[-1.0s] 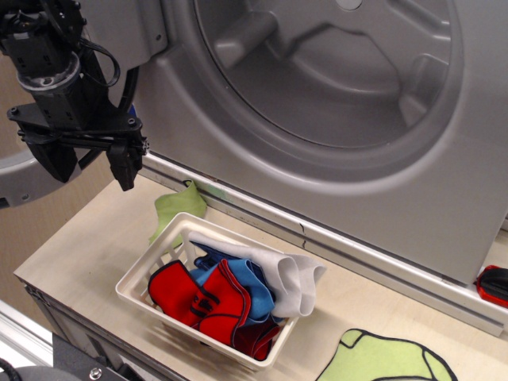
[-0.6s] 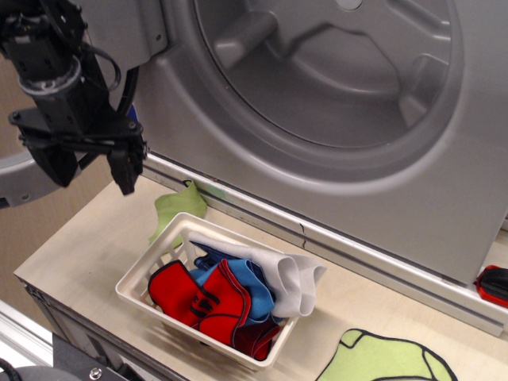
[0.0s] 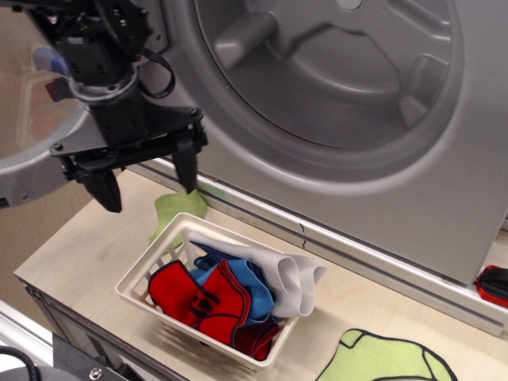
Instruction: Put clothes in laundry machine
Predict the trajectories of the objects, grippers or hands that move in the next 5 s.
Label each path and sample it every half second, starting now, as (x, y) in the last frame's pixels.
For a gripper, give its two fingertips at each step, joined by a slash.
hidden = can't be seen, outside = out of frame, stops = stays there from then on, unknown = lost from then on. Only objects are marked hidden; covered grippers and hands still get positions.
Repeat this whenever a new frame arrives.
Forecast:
red cloth with black trim: (202, 300) (202, 300) (202, 300) (202, 302) (210, 311) (206, 302) (210, 249) (221, 188) (240, 129) (258, 114) (271, 105)
light blue cloth: (241, 289) (241, 289) (241, 289) (244, 290) (256, 307) (250, 299) (253, 249) (258, 191) (271, 132) (281, 121) (284, 116)
navy blue cloth: (237, 274) (237, 274) (237, 274) (241, 276) (256, 293) (256, 288) (264, 238) (272, 182) (284, 129) (296, 118) (303, 111)
light grey cloth: (275, 273) (275, 273) (275, 273) (277, 276) (282, 286) (285, 282) (299, 241) (310, 189) (317, 141) (325, 132) (332, 130)
black robot gripper: (116, 211)/(190, 191) (152, 251)/(212, 216) (187, 279)/(239, 240) (207, 305)/(255, 261) (217, 325)/(256, 289) (226, 305)/(246, 282) (233, 247)/(250, 226) (239, 184)/(257, 164) (253, 121)/(269, 105) (271, 110)/(287, 94) (286, 101)/(301, 86)

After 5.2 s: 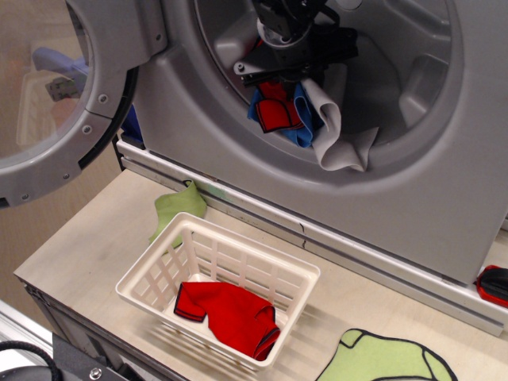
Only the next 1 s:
black robot gripper: (291, 98)/(306, 83) (277, 100)/(322, 83) (268, 102)/(332, 83)

